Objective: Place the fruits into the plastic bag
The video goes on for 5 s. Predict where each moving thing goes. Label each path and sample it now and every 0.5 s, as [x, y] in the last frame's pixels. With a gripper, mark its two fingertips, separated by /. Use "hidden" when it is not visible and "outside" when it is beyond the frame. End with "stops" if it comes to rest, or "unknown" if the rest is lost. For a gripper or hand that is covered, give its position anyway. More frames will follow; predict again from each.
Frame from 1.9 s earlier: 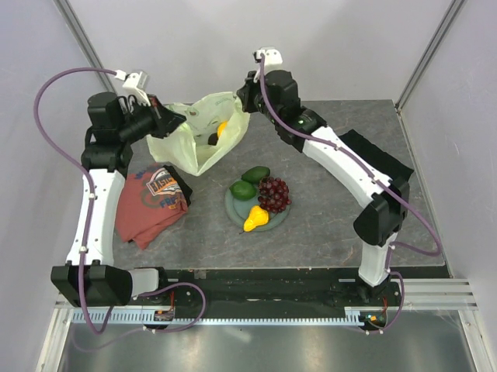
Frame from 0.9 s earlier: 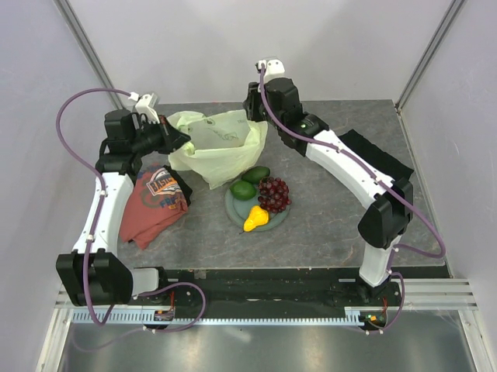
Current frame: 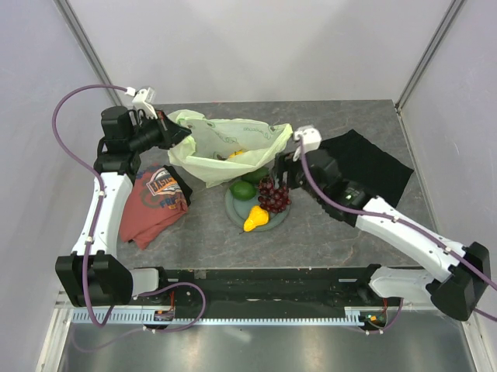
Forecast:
yellow pear: [256, 218] [256, 218] [255, 218] [253, 219] [253, 219] [250, 217] [222, 211] [225, 161] [223, 145] hidden hidden
robot's right gripper: [270, 170]/[291, 165] [247, 216]/[269, 205] [247, 217]/[271, 211] [247, 220]/[270, 216] [250, 219]/[267, 217] [247, 218]/[263, 215] [216, 223]/[226, 212] [219, 139]/[234, 131] [216, 154]/[231, 143] [198, 151]/[212, 141] [206, 170]/[218, 162]

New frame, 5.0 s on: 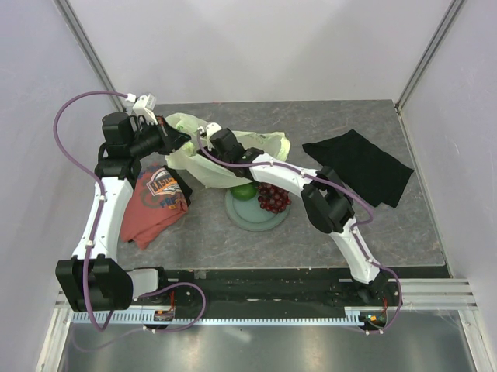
robot's right gripper: [206, 170]/[218, 162] [203, 174]/[223, 163] [204, 157]/[226, 146] [217, 161]/[240, 146] [244, 170]/[269, 156] [264, 179]/[283, 172] [271, 196]/[284, 192] [273, 203]/[283, 201] [275, 205]/[284, 203] stops

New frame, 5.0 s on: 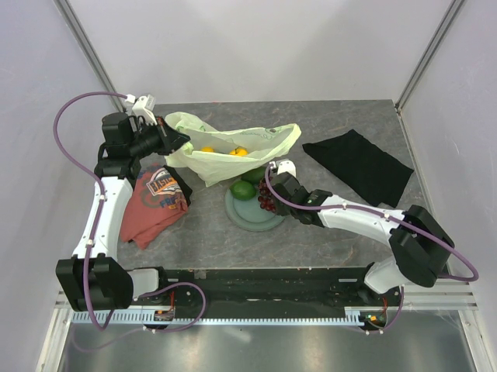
bunch of red grapes: [273, 195] [276, 195] [285, 198] [286, 190] [259, 184] [268, 150] [265, 130] [252, 140] [245, 150] [226, 163] [215, 159]
robot's right gripper: [278, 204]/[281, 203] [284, 195]/[286, 194] [290, 191]/[292, 191] [291, 184]/[292, 183] [265, 173]/[266, 172] [273, 137]/[274, 137] [269, 117]/[269, 117] [254, 126]/[254, 126] [243, 138]/[244, 138] [224, 157]/[224, 157] [210, 138]/[210, 138]

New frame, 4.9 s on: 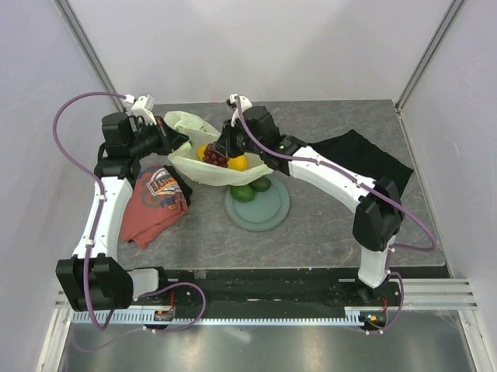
light green plastic bag: [219, 150] [219, 151] [218, 157] [217, 166] [217, 166] [218, 165] [219, 165] [219, 166] stops
bunch of red grapes: [216, 157] [213, 164] [211, 173] [210, 186] stops
robot's right gripper: [215, 147]/[215, 147] [205, 149]/[206, 149] [199, 158]/[212, 154] [202, 161]/[216, 156] [233, 161]/[246, 152] [276, 191]/[290, 187] [272, 207]/[285, 203] [278, 189]/[296, 185] [278, 199]/[299, 195] [259, 190]/[277, 180] [253, 188]/[266, 177]

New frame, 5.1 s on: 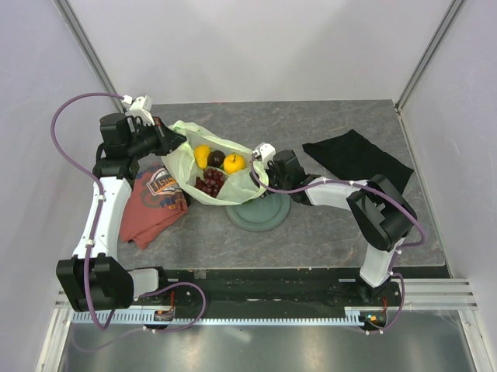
dark green avocado: hidden hidden [275, 180] [295, 176] [291, 154] [234, 161] hidden hidden hidden hidden [222, 167]
robot's right gripper: [253, 188]/[265, 178] [257, 191]/[269, 182] [270, 190]/[285, 182] [294, 185]/[311, 181] [289, 163]/[307, 160] [234, 169]/[250, 160] [215, 167]/[231, 159] [216, 168]/[231, 160] [218, 167]/[233, 160] [215, 169]/[233, 160] [217, 175]/[235, 164]

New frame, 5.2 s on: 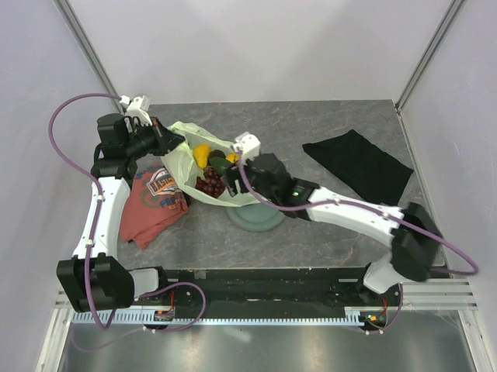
light green plastic bag: [217, 166] [218, 166] [219, 166] [216, 165] [208, 162] [208, 162] [208, 162] [215, 166] stops
round green lime: hidden hidden hidden hidden hidden hidden hidden hidden [299, 176] [261, 159] [219, 168]
robot's right gripper: [223, 178]/[240, 166] [286, 162]/[307, 160] [286, 191]/[304, 190] [256, 202]/[273, 198] [238, 196]/[255, 189] [236, 199]/[251, 192] [238, 200]/[252, 193] [259, 199]/[274, 194] [290, 183]/[306, 182] [270, 162]/[286, 157] [215, 175]/[230, 167]

